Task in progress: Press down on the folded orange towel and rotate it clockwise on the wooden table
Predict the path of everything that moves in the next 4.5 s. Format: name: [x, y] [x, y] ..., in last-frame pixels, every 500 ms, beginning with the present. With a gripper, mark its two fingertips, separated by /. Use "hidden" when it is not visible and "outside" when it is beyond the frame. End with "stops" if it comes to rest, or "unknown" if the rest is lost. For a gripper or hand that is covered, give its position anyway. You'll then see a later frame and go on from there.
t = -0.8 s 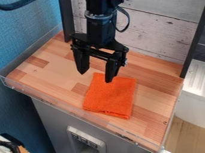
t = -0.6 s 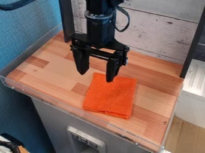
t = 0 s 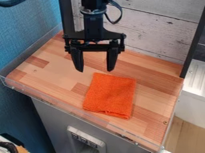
black robot gripper: [81, 72]/[109, 71] [83, 67]/[109, 62] [87, 63]/[111, 56] [98, 72]/[113, 67] [109, 81]/[116, 79] [115, 91]/[119, 89] [116, 98]/[120, 96] [114, 101]/[118, 99] [112, 104]/[116, 102] [109, 100]/[114, 99]

